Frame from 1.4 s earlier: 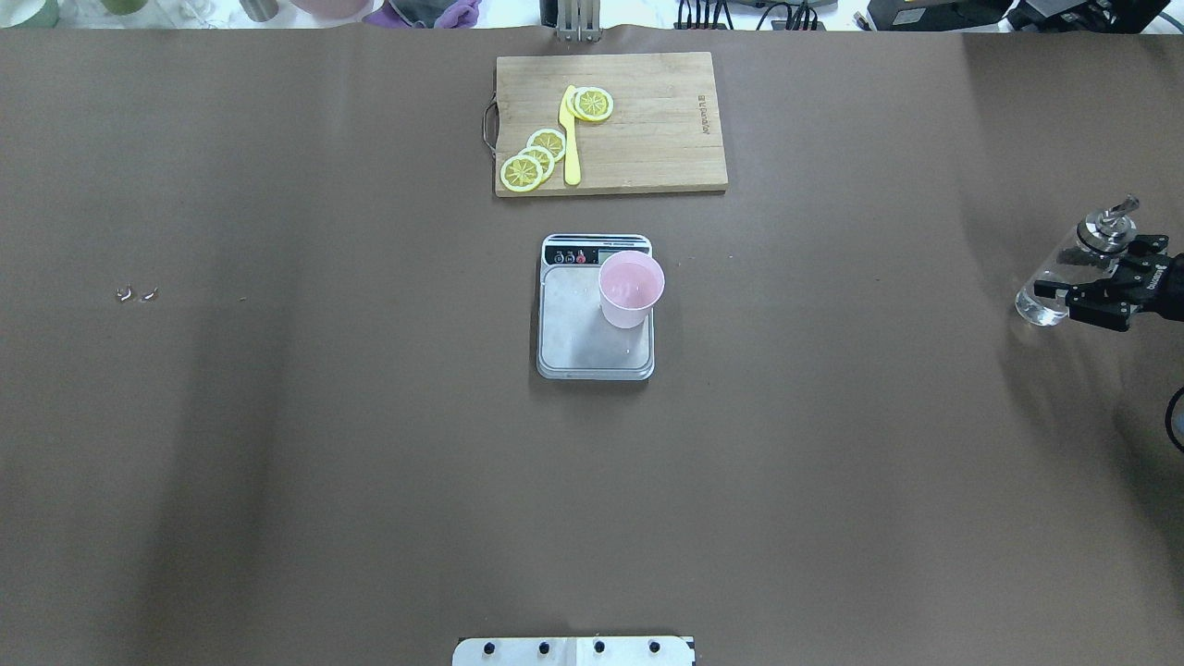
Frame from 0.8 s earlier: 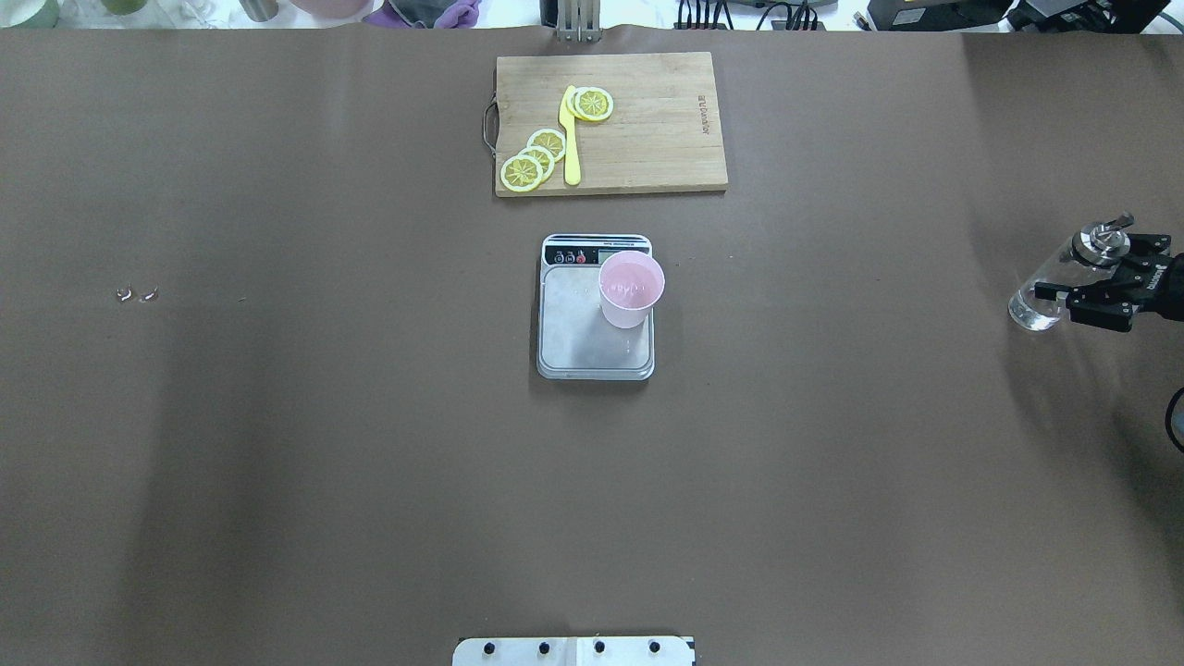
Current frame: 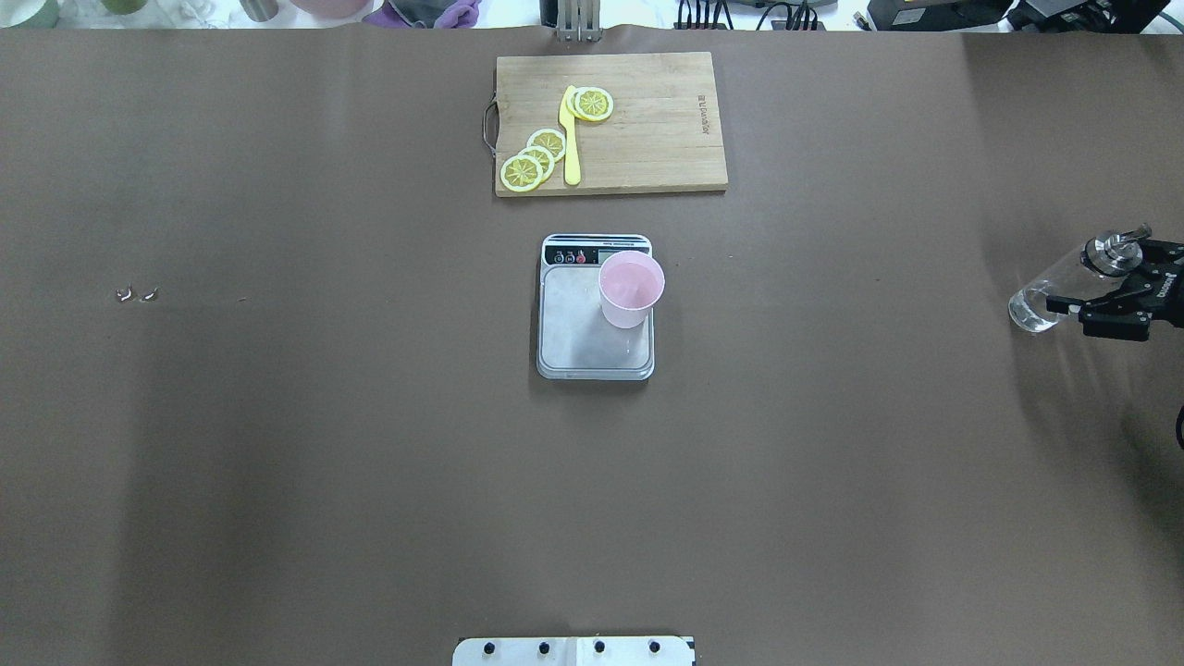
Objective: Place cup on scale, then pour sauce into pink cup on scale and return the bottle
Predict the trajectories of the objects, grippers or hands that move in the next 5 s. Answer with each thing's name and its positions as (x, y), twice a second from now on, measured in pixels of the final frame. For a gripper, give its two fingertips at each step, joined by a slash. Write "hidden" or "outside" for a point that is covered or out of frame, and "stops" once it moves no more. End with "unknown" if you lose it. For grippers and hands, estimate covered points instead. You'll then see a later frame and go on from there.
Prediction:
robot's right gripper: (1047, 301)/(1074, 258) (1064, 317)/(1091, 274) (1096, 350)/(1120, 306) (1149, 380)/(1169, 340) outside outside outside outside outside outside outside

